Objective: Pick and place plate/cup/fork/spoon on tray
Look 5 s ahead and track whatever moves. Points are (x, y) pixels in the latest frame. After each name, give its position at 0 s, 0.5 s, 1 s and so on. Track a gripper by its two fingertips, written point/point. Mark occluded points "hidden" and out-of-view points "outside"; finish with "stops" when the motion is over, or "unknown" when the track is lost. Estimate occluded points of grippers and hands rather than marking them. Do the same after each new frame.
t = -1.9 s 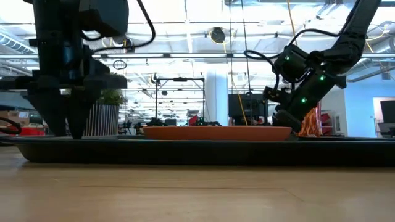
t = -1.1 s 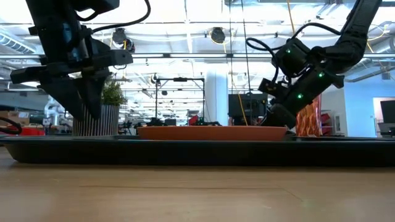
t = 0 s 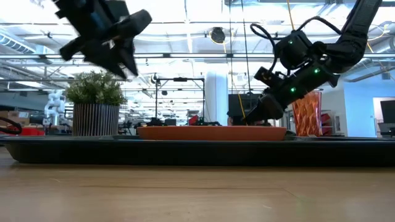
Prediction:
translucent orange faceted cup: (307, 115) (307, 115) (307, 115) (307, 115) (307, 115) (307, 115) (307, 115) (304, 111) (289, 99) (254, 83) (228, 81)
robot's left gripper: (128, 80)/(139, 78) (167, 30)/(176, 29) (210, 2)/outside outside (186, 1)/outside outside outside outside outside outside outside
robot's right gripper: (243, 121)/(245, 118) (245, 69)/(249, 67) (276, 41)/(280, 40) (290, 62)/(295, 60) (296, 88)/(302, 86) (295, 87)/(301, 87) (296, 97)/(301, 96) (302, 99)/(303, 98) (291, 81)/(291, 81) (255, 53)/(255, 53) (227, 57)/(227, 57)

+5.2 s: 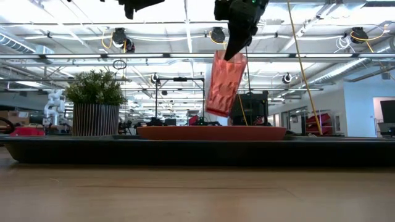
translucent orange faceted cup: (225, 83) (255, 89) (271, 97) (269, 100) (268, 103) stops
robot's left gripper: outside outside (164, 3)/outside (164, 2)/outside (164, 2)/outside (164, 3)/outside stops
robot's right gripper: (227, 59)/(227, 59) (254, 64)/(254, 64) (270, 69)/(270, 69) (266, 79)/(266, 79) (267, 80)/(267, 80) (266, 79)/(266, 81) (273, 59)/(273, 63) (303, 38)/(304, 41) (328, 76)/(328, 76) (344, 105)/(345, 105) (350, 121)/(351, 120)

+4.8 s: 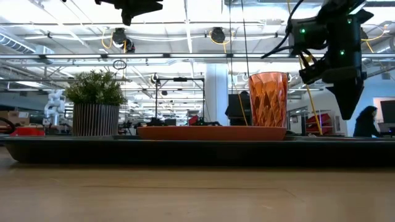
robot's right gripper: (350, 116)/(351, 115) (361, 129)/(364, 128) (374, 144)/(376, 143) (373, 144)/(375, 144) (362, 142)/(363, 142) (350, 125)/(352, 125) (322, 116)/(326, 117) (354, 141)/(358, 141) outside (356, 122)/(359, 126) (330, 92)/(332, 99)

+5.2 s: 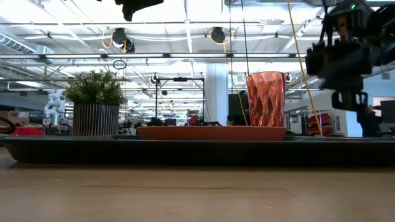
fork with pink handle: (364, 141) (364, 141) (364, 141) (364, 141) (364, 141) (364, 141) (364, 141) (364, 137) (359, 109) (339, 41) (284, 20)
robot's left gripper: outside (163, 5)/outside (164, 7)/outside outside outside outside outside outside outside outside outside
robot's right gripper: (321, 73)/(322, 81) outside outside outside (306, 66)/(309, 70) (355, 119)/(361, 118) (366, 149)/(374, 147) (381, 156)/(382, 156) (379, 106)/(381, 106) (335, 30)/(335, 33) (260, 7)/(260, 11)

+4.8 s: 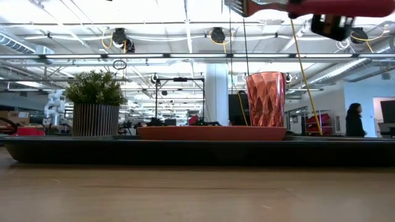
fork with pink handle: (321, 8) (228, 38) (177, 37) (175, 36) (173, 35) (181, 30) (197, 27) stops
robot's left gripper: outside outside outside outside outside (154, 7)/(154, 1) (161, 30)/(162, 30) outside outside outside (179, 4)/(179, 4)
robot's right gripper: (291, 1)/(291, 5) (217, 32)/(218, 34) (165, 26)/(166, 28) outside (165, 30)/(167, 30) (173, 24)/(175, 24) (192, 26)/(193, 24) stops

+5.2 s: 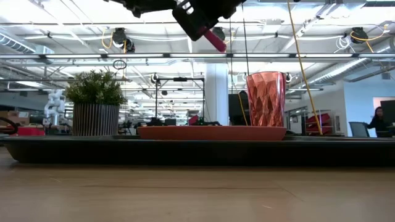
fork with pink handle: (198, 25) (179, 23) (149, 39) (125, 63) (106, 93) (92, 119) (95, 130) (99, 139) stops
robot's left gripper: (176, 6)/(176, 6) (161, 5)/(161, 5) (132, 12)/(132, 12) (118, 64)/(118, 64) (103, 81)/(103, 80) (114, 109)/(113, 108) (126, 118)/(126, 118) (128, 120)/(129, 120) (127, 121)/(127, 121) (110, 115)/(107, 114) (12, 83)/(4, 80)
robot's right gripper: (195, 25)/(197, 23) (210, 38)/(212, 35) (214, 35)/(216, 32) (213, 18)/(215, 15) (198, 17)/(199, 14) (204, 20)/(206, 17) (213, 19)/(215, 16) (218, 19)/(220, 16) (218, 19)/(219, 17) (218, 21)/(219, 19) (198, 17)/(199, 15)

